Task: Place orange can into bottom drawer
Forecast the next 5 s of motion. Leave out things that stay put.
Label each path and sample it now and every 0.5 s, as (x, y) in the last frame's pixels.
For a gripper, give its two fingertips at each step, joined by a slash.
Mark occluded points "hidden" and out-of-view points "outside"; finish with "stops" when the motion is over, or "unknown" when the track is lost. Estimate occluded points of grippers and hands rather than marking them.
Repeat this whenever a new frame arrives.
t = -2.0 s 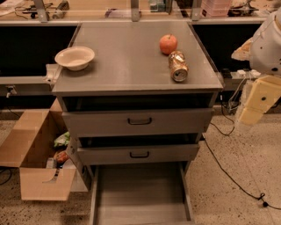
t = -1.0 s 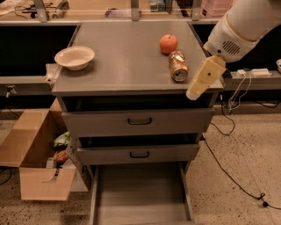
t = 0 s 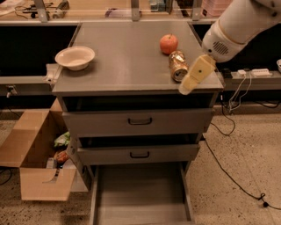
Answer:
orange can: (179, 66) (178, 66) (178, 66) (178, 66) (178, 66) (178, 65) (176, 64) (176, 42) (171, 38) (164, 52) (158, 65)
robot gripper: (183, 91)/(200, 52) (174, 83)/(194, 50) (166, 76)/(188, 47) (165, 73)/(187, 49) (163, 72)/(187, 52) (164, 70)/(186, 57) (167, 69)/(184, 62) (169, 48)/(182, 38) (164, 44)/(176, 33) (160, 58)/(169, 46) (156, 73)/(162, 58)

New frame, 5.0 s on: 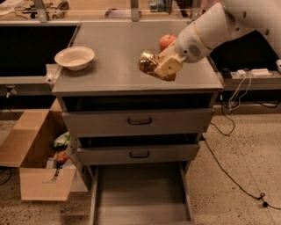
orange can: (158, 65) (155, 85) (154, 88) (155, 97) (157, 113) (159, 134) (162, 161) (158, 171) (153, 186) (148, 204) (146, 213)
robot gripper: (156, 73)/(162, 58) (153, 93)/(155, 76) (152, 96)/(154, 78) (154, 104)/(154, 87) (156, 121)/(156, 104) (158, 142)/(157, 125) (160, 168)/(159, 153) (157, 178)/(156, 162) (153, 192)/(152, 178) (147, 210)/(146, 196) (145, 218)/(144, 204)

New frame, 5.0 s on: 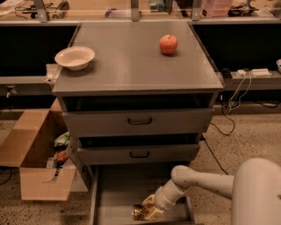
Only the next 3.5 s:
orange can: (146, 213) (148, 211) (152, 208) (155, 204) (157, 201) (156, 199) (154, 200) (154, 203)
robot gripper: (145, 218)/(144, 204) (148, 217)/(147, 203) (151, 214)/(151, 201) (155, 210)/(155, 197) (156, 207)/(157, 194) (156, 205)/(158, 191) (155, 207)/(156, 188) (157, 211)/(156, 181)

